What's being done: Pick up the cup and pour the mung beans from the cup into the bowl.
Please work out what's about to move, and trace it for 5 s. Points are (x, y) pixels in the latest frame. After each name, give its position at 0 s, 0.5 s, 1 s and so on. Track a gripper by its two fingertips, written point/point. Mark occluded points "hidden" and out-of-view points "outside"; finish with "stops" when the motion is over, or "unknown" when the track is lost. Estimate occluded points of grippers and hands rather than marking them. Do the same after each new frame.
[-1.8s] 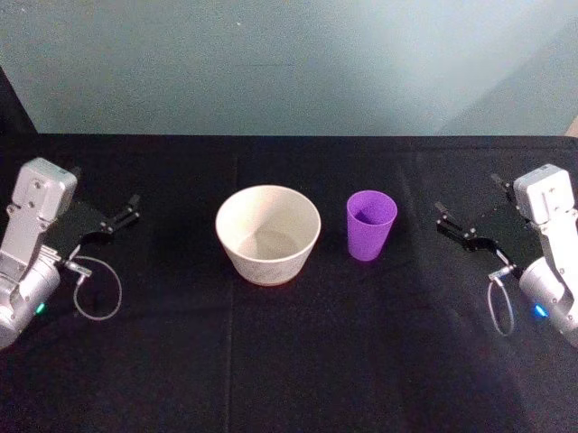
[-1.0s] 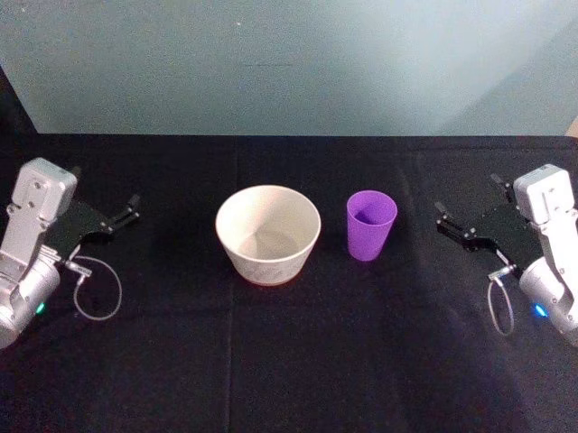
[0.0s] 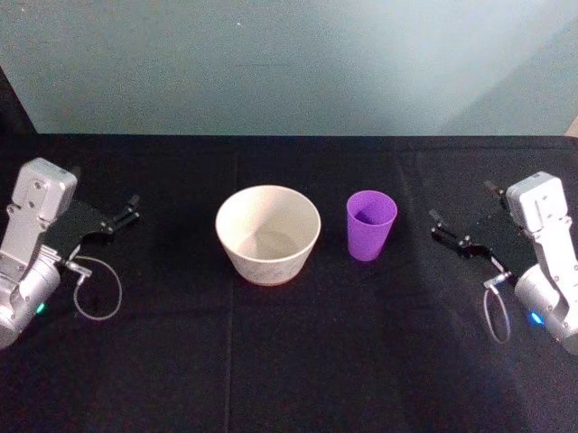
purple plastic cup: (370, 225) (370, 225) (370, 225) (370, 225) (370, 225) (369, 223) (366, 221) (366, 222) (368, 204) (376, 183) (378, 174)
robot's right gripper: (435, 217)/(486, 188) (407, 238)/(456, 208) (368, 247)/(414, 215) (351, 235)/(397, 207) (346, 230)/(391, 204) (340, 223)/(384, 199) (335, 220)/(379, 198) (337, 215)/(373, 196) (340, 197)/(375, 177) (346, 169)/(384, 147) (347, 168)/(385, 146)

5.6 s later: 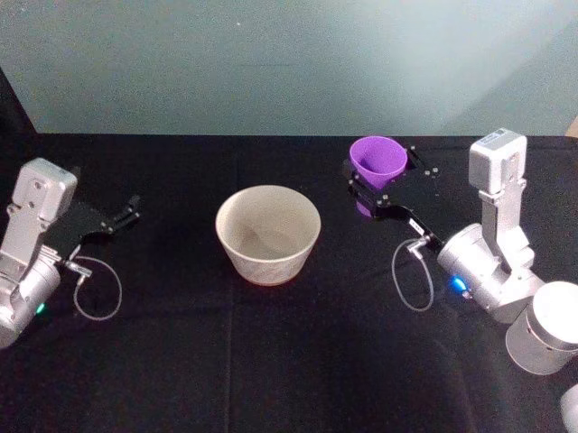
purple plastic cup: (377, 175) (377, 175) (377, 175) (377, 175) (377, 175) (377, 175) (377, 175) (377, 175) (373, 173) (358, 174) (340, 175)
robot's right gripper: (346, 168)/(384, 147) (346, 168)/(384, 147) (346, 168)/(384, 147) (346, 168)/(384, 147) (346, 168)/(384, 147) (346, 168)/(384, 147) (346, 168)/(384, 147) (346, 168)/(384, 147) (346, 168)/(384, 146) (325, 169)/(360, 140) (302, 181)/(332, 145)

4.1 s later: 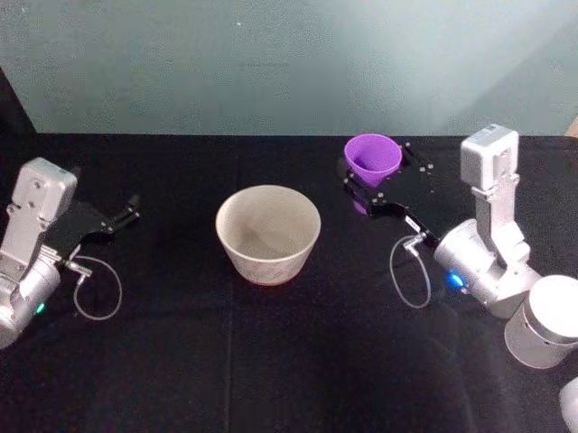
purple plastic cup: (372, 172) (354, 174) (336, 176) (323, 178) (317, 182) (312, 185) (308, 185) (304, 183) (302, 183) stops
robot's right gripper: (342, 167)/(380, 145) (318, 171)/(353, 140) (299, 184)/(328, 147) (296, 192)/(317, 151) (288, 196)/(302, 153) (288, 202)/(293, 159) (286, 203)/(284, 161) (285, 201)/(279, 162) (285, 201)/(276, 163) (283, 202)/(273, 165) (282, 203)/(271, 166)

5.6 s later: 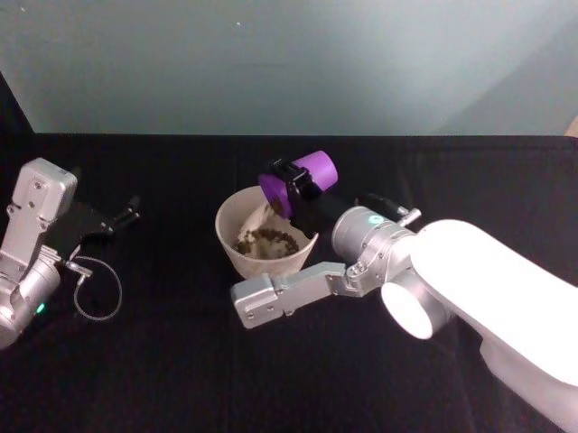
purple plastic cup: (297, 183) (295, 183) (294, 183) (292, 184) (290, 183) (303, 174) (329, 161) (354, 148) (365, 158) (367, 182) (369, 203)
robot's right gripper: (282, 203)/(268, 168) (283, 204)/(265, 171) (283, 202)/(263, 171) (285, 203)/(261, 175) (285, 201)/(257, 178) (285, 196)/(253, 177) (284, 185)/(264, 155) (314, 148)/(343, 108) (350, 148)/(389, 128) (348, 173)/(382, 160) (343, 192)/(374, 178)

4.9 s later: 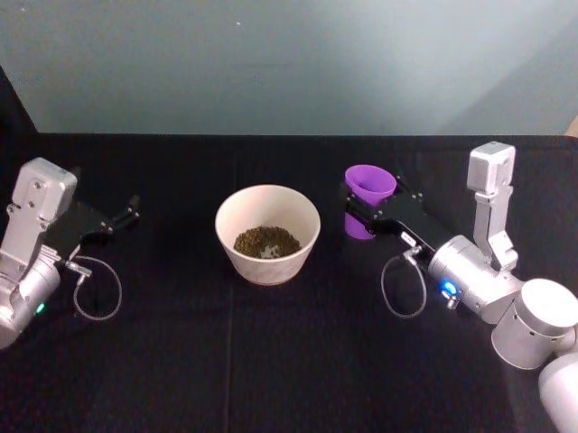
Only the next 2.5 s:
purple plastic cup: (368, 201) (373, 208) (371, 216) stops
robot's right gripper: (341, 190)/(373, 176) (345, 201)/(376, 183) (340, 202)/(380, 179) (353, 181)/(396, 161) (407, 143)/(457, 128) (420, 181)/(467, 167)

